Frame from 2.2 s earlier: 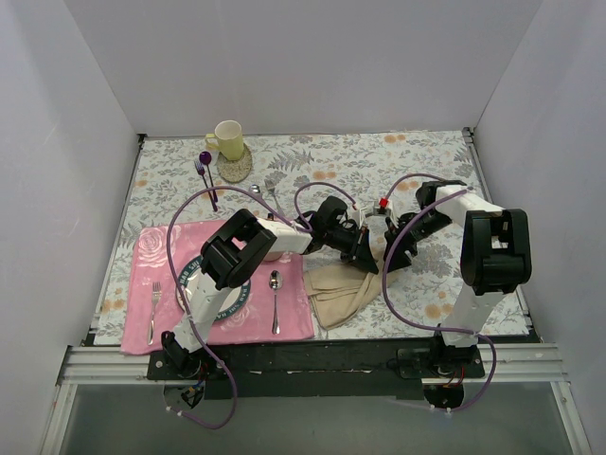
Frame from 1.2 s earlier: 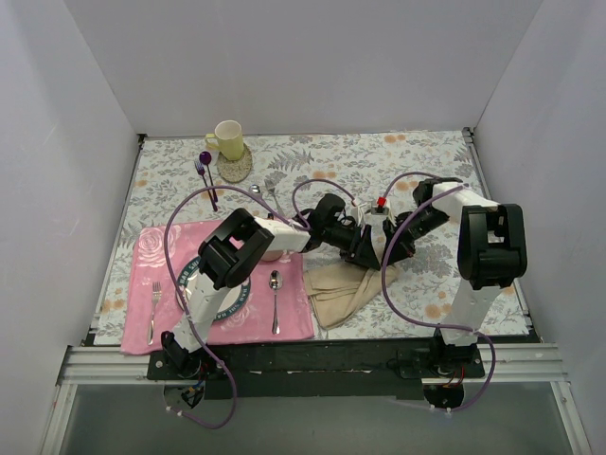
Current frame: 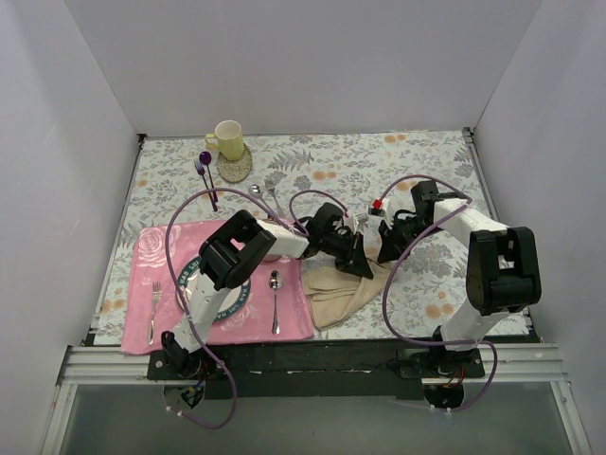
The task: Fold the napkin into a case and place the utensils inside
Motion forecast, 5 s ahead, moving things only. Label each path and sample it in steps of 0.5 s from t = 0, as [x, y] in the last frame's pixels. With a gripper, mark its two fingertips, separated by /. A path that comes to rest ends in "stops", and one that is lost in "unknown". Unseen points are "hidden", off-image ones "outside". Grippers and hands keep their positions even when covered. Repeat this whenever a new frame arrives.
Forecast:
beige cloth napkin: [343, 288] [343, 288] [343, 288] [343, 288] [343, 287] [344, 284] [344, 283] [345, 279] stops
robot's left gripper: [373, 278]/[374, 277] [371, 279]/[373, 279] [371, 279]/[373, 279] [371, 279]/[372, 278] [371, 275]/[372, 275] [378, 265]/[379, 264] [369, 266]/[370, 265] [375, 258]/[376, 257] [371, 259]/[372, 258] [362, 255]/[368, 250] [337, 227]/[347, 224]

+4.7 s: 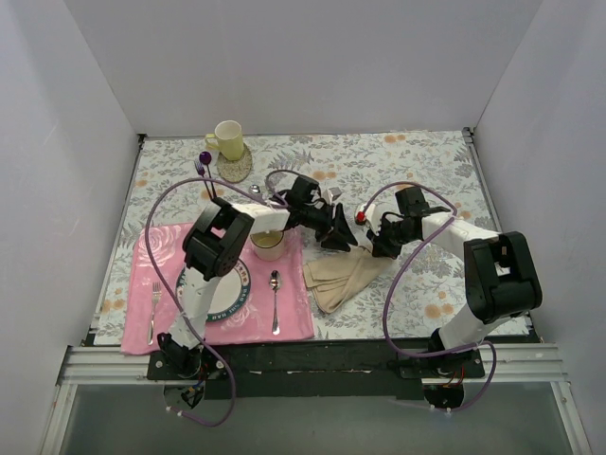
beige cloth napkin: [346, 276] [346, 276] [346, 276] [346, 276] [345, 274] [345, 267] stops
robot's left gripper: [351, 249]/[358, 244] [323, 225]/[337, 232] [351, 276]/[361, 297] [349, 283]/[355, 294] [348, 285]/[349, 287] [344, 262]/[345, 264] stops
robot's right gripper: [374, 253]/[374, 253] [373, 253]/[373, 253] [372, 252]/[372, 252] [373, 251]/[373, 251] [373, 251]/[373, 251] [373, 251]/[373, 251] [372, 251]/[372, 251] [376, 237]/[376, 237] [380, 237]/[382, 232] [377, 245]/[378, 238] [369, 247]/[367, 238]

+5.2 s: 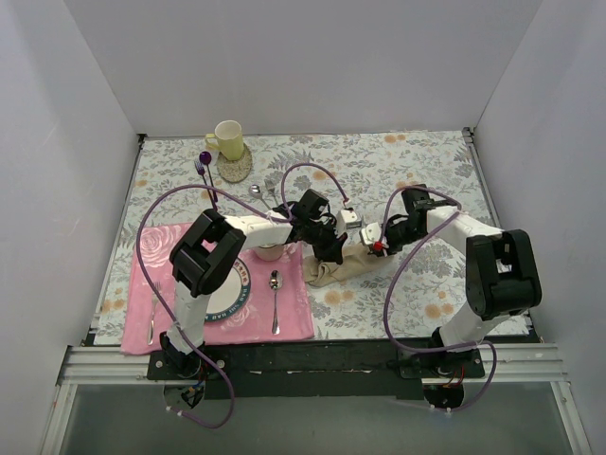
beige cloth napkin: [345, 263] [345, 263] [345, 263] [342, 261] [341, 258] [340, 254] stops
robot's left gripper: [341, 262]/[342, 263] [341, 262]/[342, 263] [341, 262]/[341, 263] [340, 261]/[341, 263] [339, 260]/[340, 262] [336, 257]/[337, 258] [334, 254]/[335, 256] stops
robot's right gripper: [367, 253]/[364, 244] [364, 257]/[359, 247] [362, 256]/[362, 255] [362, 248]/[362, 248] [363, 244]/[363, 244] [362, 237]/[362, 237] [359, 228]/[359, 228] [357, 225]/[357, 225] [356, 224]/[356, 224] [357, 222]/[357, 222] [364, 209]/[366, 204]

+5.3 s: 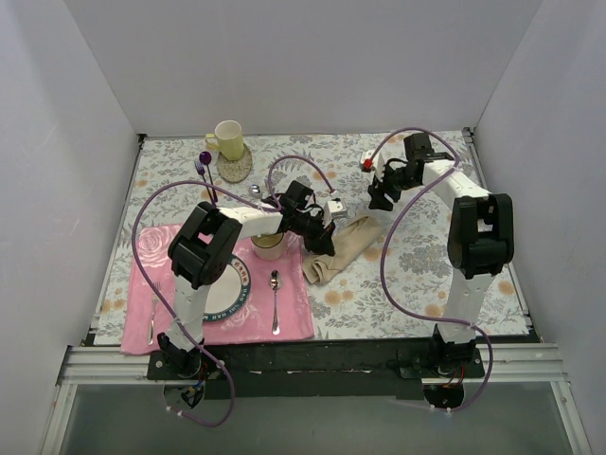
beige cloth napkin: [341, 250] [341, 251] [341, 251] [341, 251] [341, 252] [342, 256] [344, 261] stops
robot's left gripper: [333, 254]/[334, 256] [333, 256]/[334, 257] [333, 256]/[334, 257] [333, 256]/[334, 258] [333, 256]/[334, 258] [334, 251]/[337, 258] [353, 248]/[359, 257] [337, 243]/[345, 251] [357, 243]/[364, 250] [359, 250]/[366, 253] [361, 255]/[367, 257]
robot's right gripper: [369, 207]/[373, 190] [367, 225]/[367, 207] [375, 201]/[374, 182] [368, 229]/[362, 211] [366, 228]/[366, 228] [378, 246]/[378, 246] [379, 249]/[379, 249] [379, 251]/[379, 251] stops

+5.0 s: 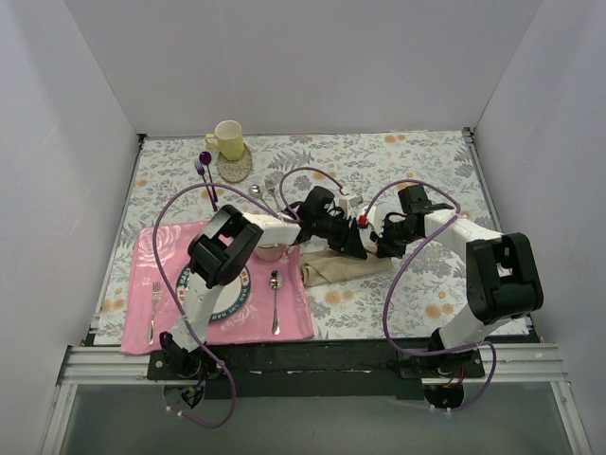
robot's left gripper: [361, 255]/[368, 258] [364, 259]/[366, 259] [361, 260]/[362, 261] [359, 257]/[361, 257] [355, 258]/[356, 258] stops
robot's right gripper: [378, 254]/[378, 254] [377, 255]/[377, 254] [376, 249]/[376, 249] [377, 253]/[377, 253] [377, 251]/[377, 251] [376, 252]/[379, 239] [375, 250]/[378, 240] [374, 253]/[377, 244] [371, 249]/[372, 245] stops

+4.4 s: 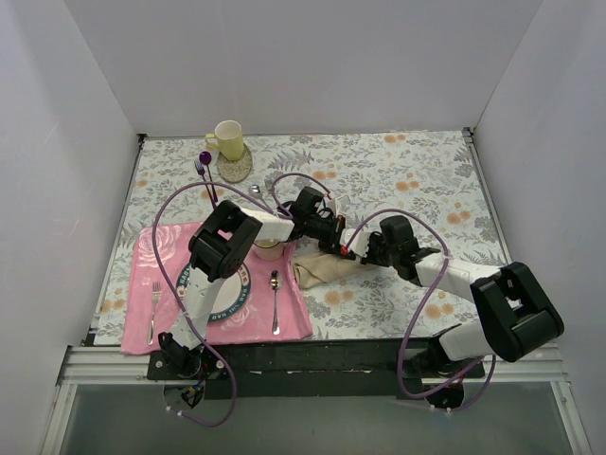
robot's left gripper: [353, 258]/[354, 258] [353, 258]/[354, 258] [353, 257]/[354, 257] [353, 258]/[354, 257] [353, 258]/[354, 258] [352, 257]/[355, 256] [335, 237]/[347, 238] [332, 235]/[343, 245] [333, 252]/[341, 259] [337, 257]/[341, 259] [337, 249]/[347, 255]

